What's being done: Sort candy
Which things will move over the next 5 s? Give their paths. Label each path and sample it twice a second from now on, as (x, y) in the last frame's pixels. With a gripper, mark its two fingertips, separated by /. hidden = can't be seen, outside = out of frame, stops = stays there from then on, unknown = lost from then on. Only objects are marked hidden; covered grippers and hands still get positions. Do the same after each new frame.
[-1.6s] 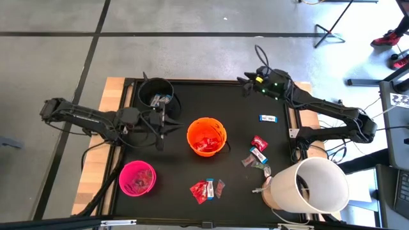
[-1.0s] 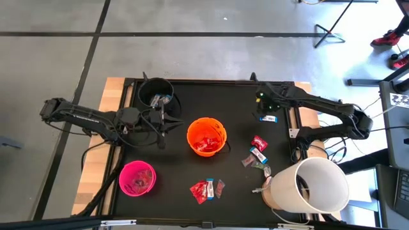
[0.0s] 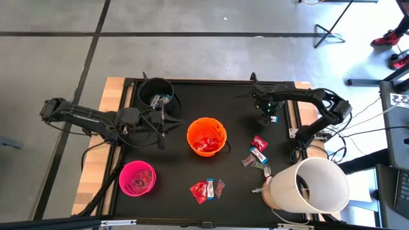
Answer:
blue and white candy bar: (269, 118) (269, 118) (259, 114) (237, 105) (215, 95) (198, 87) (191, 88) (187, 93) (186, 94) (182, 96) (163, 93)
left gripper: (185, 123)/(185, 122) (185, 123)/(185, 122) (186, 121)/(185, 119) (188, 116)/(186, 112) (190, 111)/(187, 104) (193, 104)/(188, 96) (192, 100)/(186, 92) (188, 99)/(183, 91) (187, 99)/(183, 94) (182, 97)/(180, 96) (163, 96)/(162, 94)
right gripper: (267, 114)/(264, 123) (267, 116)/(265, 121) (258, 113)/(257, 116) (236, 104)/(235, 107) (214, 95)/(214, 98) (197, 88)/(197, 90) (191, 89)/(191, 92) (186, 93)/(186, 96) (186, 95)/(186, 98) (189, 93)/(188, 99) (200, 85)/(196, 94)

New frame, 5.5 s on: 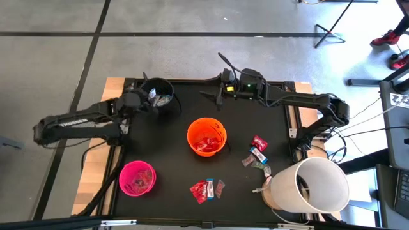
red candy packet: (259, 143) (259, 143) (259, 143) (259, 143) hidden hidden (242, 123) (221, 118) (213, 124) (210, 135) (210, 137)
left gripper: (153, 97)/(151, 95) (156, 95)/(156, 91) (162, 101)/(164, 93) (170, 111)/(170, 101) (172, 112)/(172, 102) (174, 113)/(173, 103) stops
right gripper: (204, 81)/(199, 93) (215, 83)/(210, 94) (240, 96)/(235, 108) (254, 118)/(251, 128) (256, 129)/(254, 136) (259, 141)/(258, 144) (246, 125)/(245, 129) (221, 118)/(222, 121) (224, 119)/(225, 125) (235, 122)/(235, 131) (247, 135)/(244, 144)

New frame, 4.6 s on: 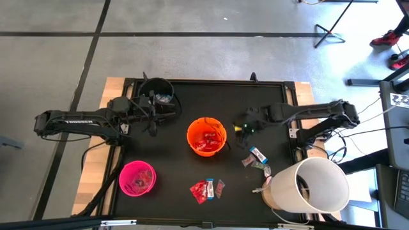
blue and white candy bar: (259, 155) (259, 155) (259, 155) (259, 156) hidden (227, 114) (218, 108) (204, 99) (190, 89) (184, 88) (178, 91)
left gripper: (176, 114)/(175, 105) (176, 114)/(175, 105) (176, 114)/(175, 105) (176, 114)/(175, 105) (176, 114)/(175, 105) (175, 110)/(174, 101) (177, 104)/(174, 95) (181, 99)/(177, 91) (184, 94)/(180, 87) (184, 94)/(181, 90) (178, 95)/(176, 93)
right gripper: (237, 123)/(237, 132) (249, 138)/(246, 146) (259, 151)/(254, 158) (259, 152)/(256, 157) (256, 147)/(254, 150) (238, 125)/(237, 128) (218, 107)/(218, 111) (204, 98)/(204, 101) (190, 89)/(190, 92) (184, 88)/(183, 93) (185, 89)/(184, 99)

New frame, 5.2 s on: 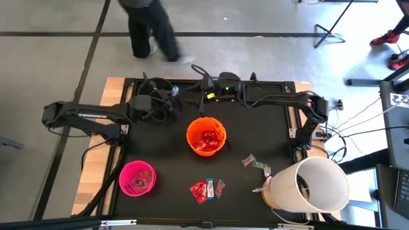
blue and white candy bar: (174, 91) (155, 84) (156, 90) (157, 96) stops
pink candy in clear wrapper: (249, 160) (249, 160) (249, 160) (249, 160) (249, 160) (249, 160) (246, 158) (240, 155) (223, 143) (208, 118) (199, 121)
left gripper: (174, 95)/(173, 93) (155, 89)/(153, 87) (154, 92)/(152, 87) (153, 95)/(151, 87) (161, 107)/(161, 99) (173, 121)/(174, 112) (172, 120)/(173, 112) (171, 120)/(172, 111) (185, 126)/(184, 117) (194, 126)/(192, 116) (199, 129)/(197, 119)
right gripper: (185, 89)/(184, 100) (213, 91)/(212, 102) (228, 105)/(226, 117) (243, 120)/(241, 131) (248, 141)/(249, 150) (247, 156)/(251, 164) (245, 155)/(248, 160) (241, 153)/(242, 156) (225, 140)/(226, 143) (210, 116)/(210, 119) (201, 120)/(201, 123)

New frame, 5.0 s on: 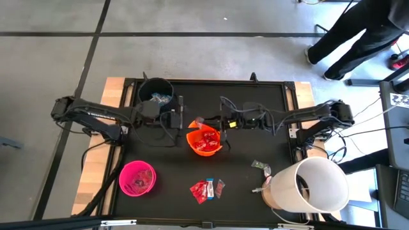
pink candy in clear wrapper: (199, 121) (197, 122) (194, 122) (164, 130) (147, 148) (143, 160) (141, 168) (140, 170) (139, 170) (139, 171) (138, 174)
left gripper: (199, 129)/(197, 119) (196, 127)/(196, 120) (194, 124)/(194, 122) (163, 131)/(164, 129) (145, 149)/(147, 148) (141, 160)/(143, 159) (139, 169)/(141, 167) (138, 171)/(140, 169) (137, 171)/(140, 169) (136, 171)/(140, 169) (134, 175)/(142, 170)
right gripper: (201, 120)/(201, 123) (204, 116)/(200, 122) (206, 112)/(199, 122) (231, 94)/(225, 111) (238, 80)/(229, 100) (253, 78)/(247, 96) (259, 78)/(254, 95) (253, 84)/(249, 101) (249, 92)/(246, 111) (243, 99)/(243, 119) (240, 106)/(241, 122)

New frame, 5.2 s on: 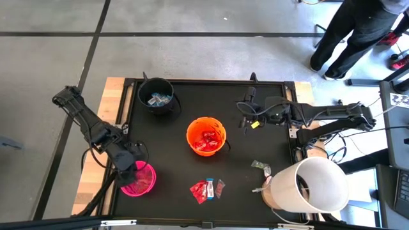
red candy packet: (201, 188) (201, 188) (201, 188) (201, 188) (201, 188) (201, 188) (201, 188) (202, 188) (203, 187) (205, 145) (206, 139)
left gripper: (133, 177)/(142, 170) (137, 175)/(148, 166) (154, 165)/(163, 158) (169, 160)/(177, 152) (182, 172)/(189, 163) (192, 188)/(200, 180) (195, 193)/(203, 185) (197, 191)/(202, 185) (199, 188)/(201, 185) (202, 145)/(203, 143) (203, 134)/(204, 127)
right gripper: (239, 109)/(240, 123) (239, 109)/(240, 123) (239, 109)/(240, 123) (231, 112)/(232, 127) (226, 113)/(226, 128) stops

